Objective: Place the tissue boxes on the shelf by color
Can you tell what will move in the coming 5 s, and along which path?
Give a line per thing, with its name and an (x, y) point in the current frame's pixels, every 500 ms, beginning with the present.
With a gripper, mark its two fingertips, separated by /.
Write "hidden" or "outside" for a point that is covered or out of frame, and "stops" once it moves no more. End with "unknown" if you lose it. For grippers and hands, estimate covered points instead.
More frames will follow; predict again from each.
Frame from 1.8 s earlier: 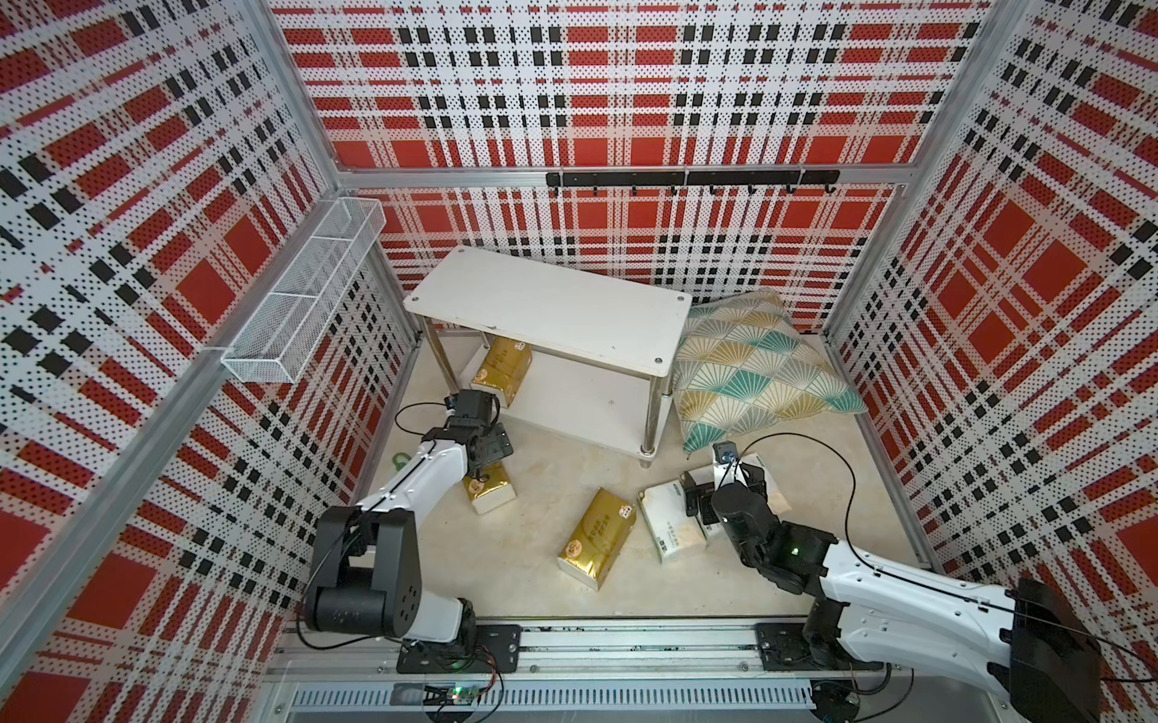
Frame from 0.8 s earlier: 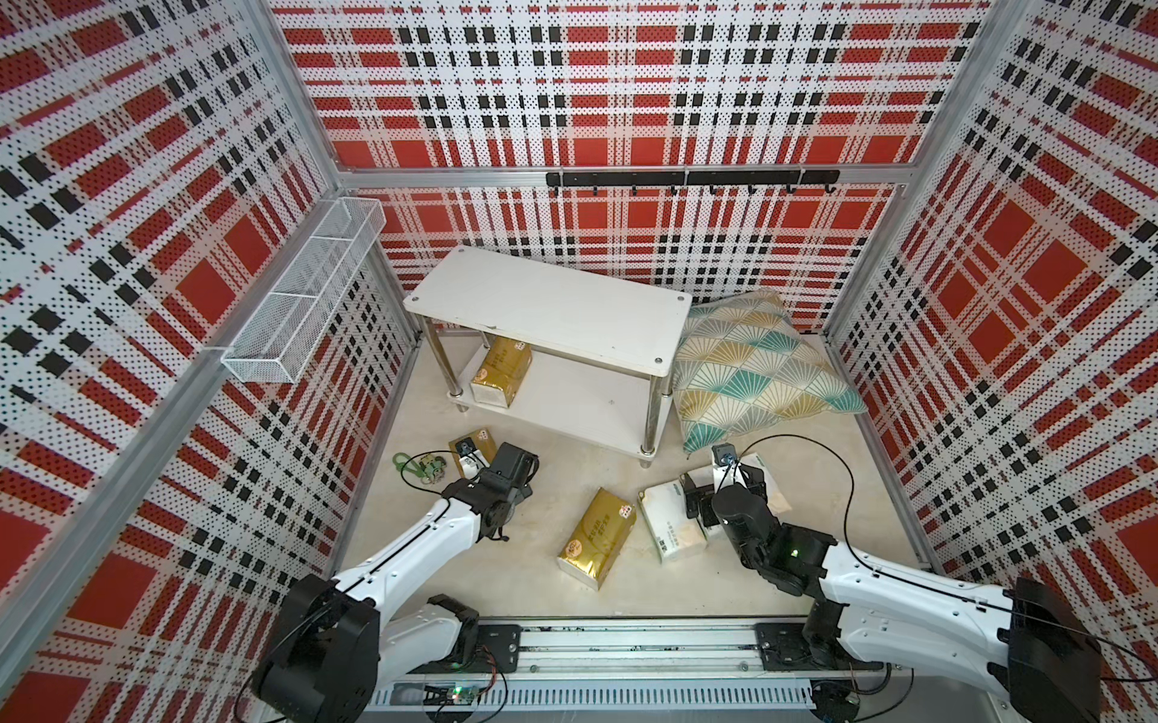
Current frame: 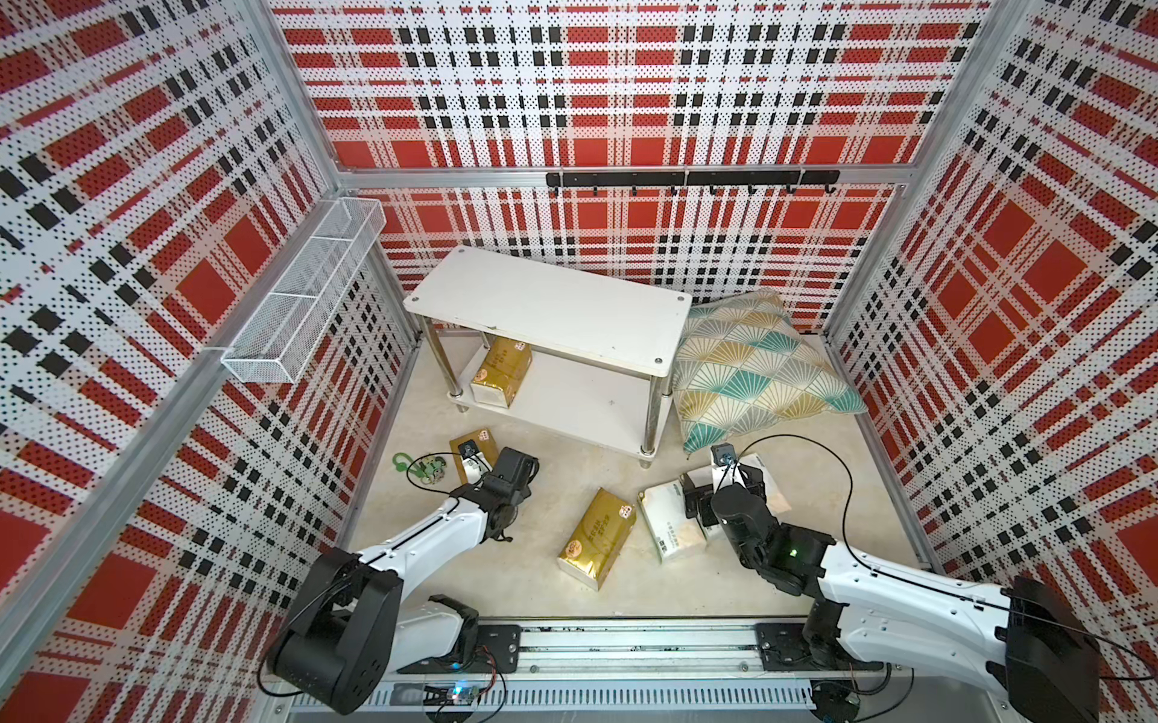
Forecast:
gold tissue pack: (481, 465) (480, 463) (481, 462) (487, 459) (498, 454) (528, 438) (555, 420) (562, 398) (563, 388) stops
robot's left gripper: (464, 503)/(507, 480) (465, 502)/(505, 481) (467, 499)/(504, 481) (475, 500)/(509, 484) (489, 498)/(523, 483) (516, 495)/(553, 484) (527, 452)/(565, 450) (537, 419)/(571, 424) (540, 410)/(572, 415) stops

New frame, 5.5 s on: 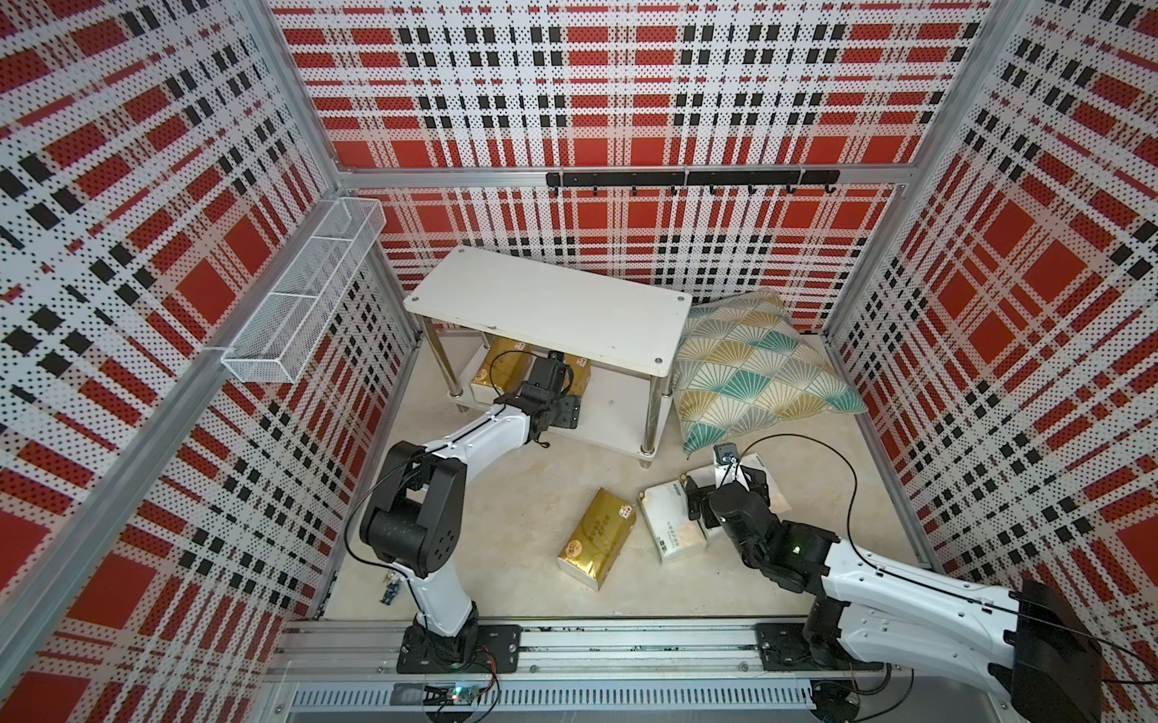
robot's left gripper: (539, 403)/(572, 408) (537, 401)/(570, 406) (536, 400)/(568, 406) (533, 402)/(568, 409) (529, 405)/(570, 413) (526, 410)/(567, 418) (522, 418)/(565, 426) (526, 435)/(570, 443) (553, 458)/(599, 467) (564, 515)/(612, 521) (560, 545)/(609, 553)

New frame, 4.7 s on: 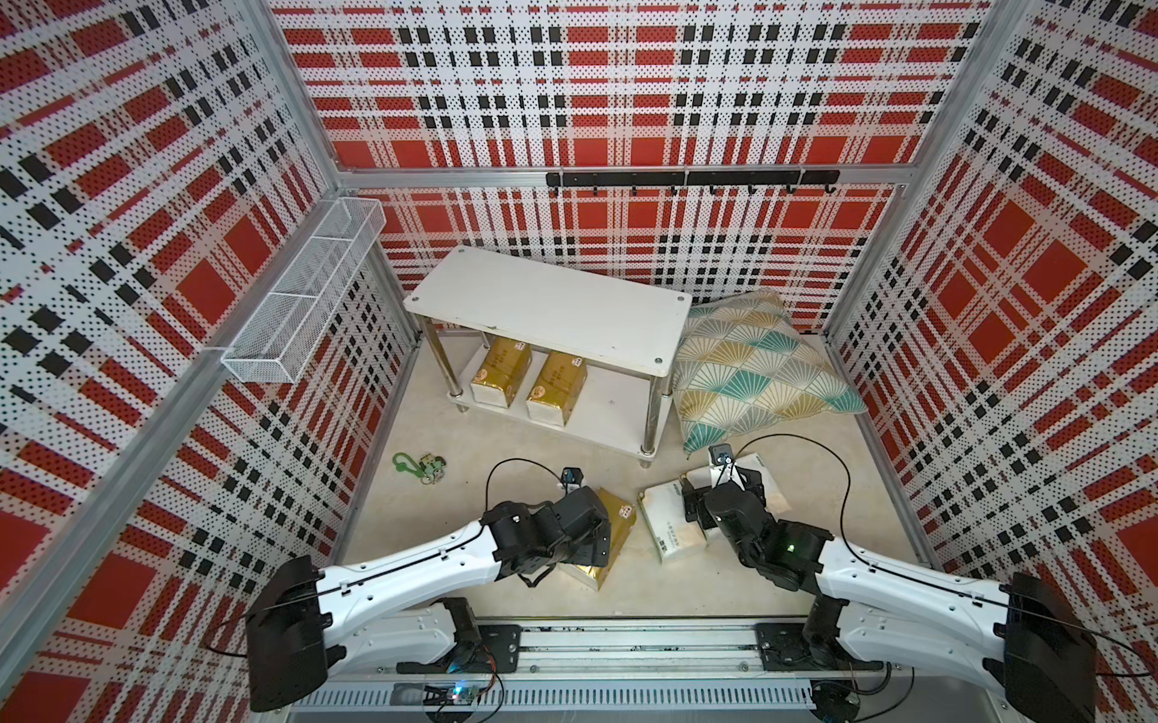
gold tissue pack: (597, 537) (597, 537) (599, 538) (592, 531) (565, 517) (526, 503) (499, 487) (492, 479) stops
robot's left gripper: (558, 536)/(607, 542) (562, 546)/(610, 558) (568, 547)/(614, 566) (564, 537)/(605, 546) (538, 534)/(579, 528) (503, 517)/(540, 500) (479, 510)/(520, 490) (478, 514)/(522, 492) (479, 528)/(522, 503) (476, 524)/(519, 498) (474, 517)/(516, 495)

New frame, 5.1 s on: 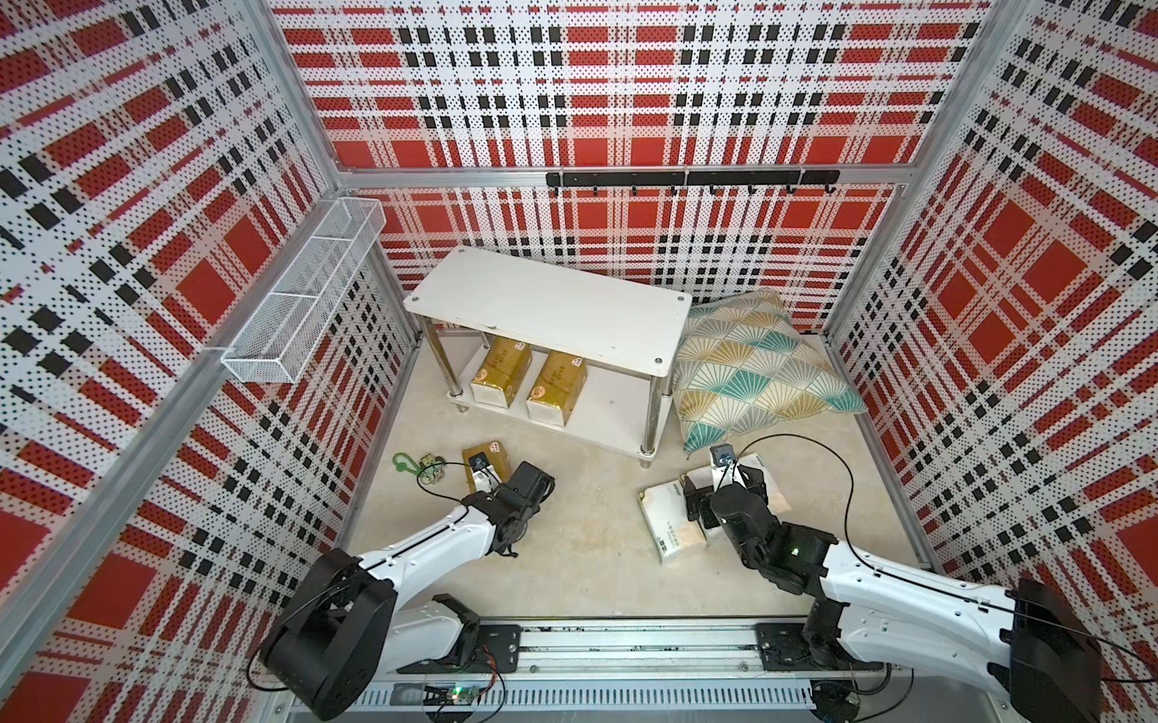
gold tissue pack: (492, 475) (490, 474) (491, 474) (501, 478) (530, 484) (559, 489) (572, 496) (574, 501) (574, 500) (572, 498) (570, 488)
robot's left gripper: (473, 517)/(515, 495) (477, 512)/(518, 493) (480, 512)/(517, 493) (487, 520)/(525, 502) (510, 527)/(551, 514) (540, 513)/(584, 510) (547, 516)/(592, 519) (546, 522)/(593, 527) (542, 528)/(589, 532) stops

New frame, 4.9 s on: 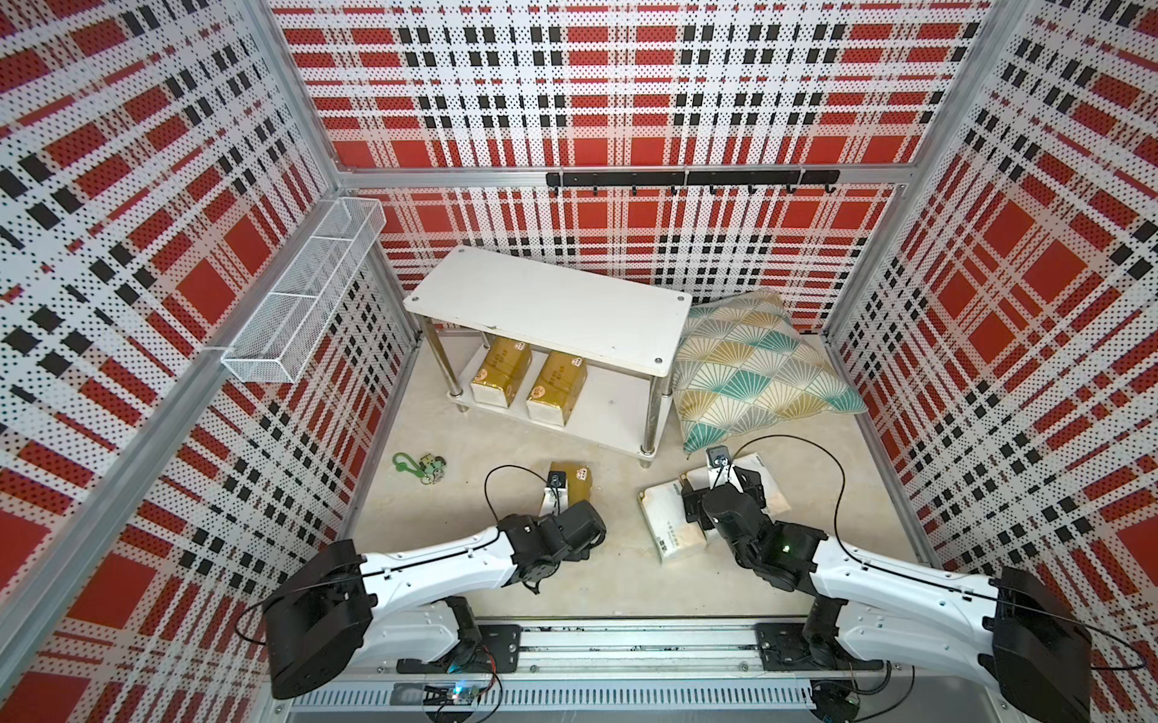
gold tissue pack: (566, 495) (584, 461) (601, 426) (613, 405) stops
robot's left gripper: (540, 527)/(581, 529) (558, 496)/(601, 498) (577, 448)/(617, 454) (584, 426)/(622, 433) (589, 418)/(626, 424) (591, 415)/(627, 422) (592, 416)/(627, 422) (593, 415)/(630, 422) (590, 414)/(632, 422) (587, 409)/(630, 417) (582, 405)/(627, 412)

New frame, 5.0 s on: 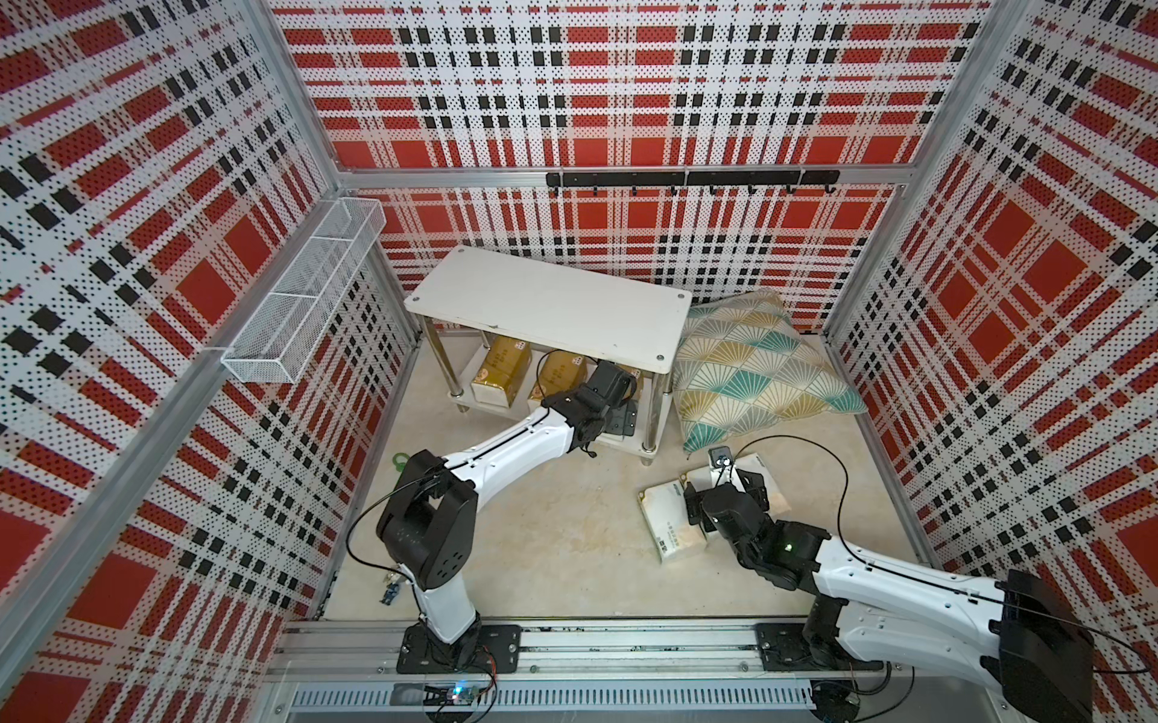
white tissue pack: (671, 519) (671, 519) (671, 519) (671, 519) (671, 519) (671, 519) (671, 519) (671, 519) (667, 519) (642, 515) (640, 513)
robot's left gripper: (582, 405)/(627, 412) (585, 413)/(631, 420) (567, 436)/(616, 438) (528, 481)/(576, 472) (531, 503)/(577, 493) (529, 496)/(576, 486) (532, 487)/(579, 478) (534, 487)/(581, 478) (535, 485)/(582, 477) (535, 484)/(582, 476) (551, 492)/(598, 490)
robot's right gripper: (689, 485)/(736, 473) (689, 485)/(736, 473) (690, 485)/(738, 473) (687, 487)/(735, 474) (677, 510)/(722, 492) (661, 533)/(705, 513) (656, 540)/(700, 521) (658, 538)/(702, 524) (653, 543)/(696, 530) (628, 538)/(670, 523) (637, 511)/(679, 499)

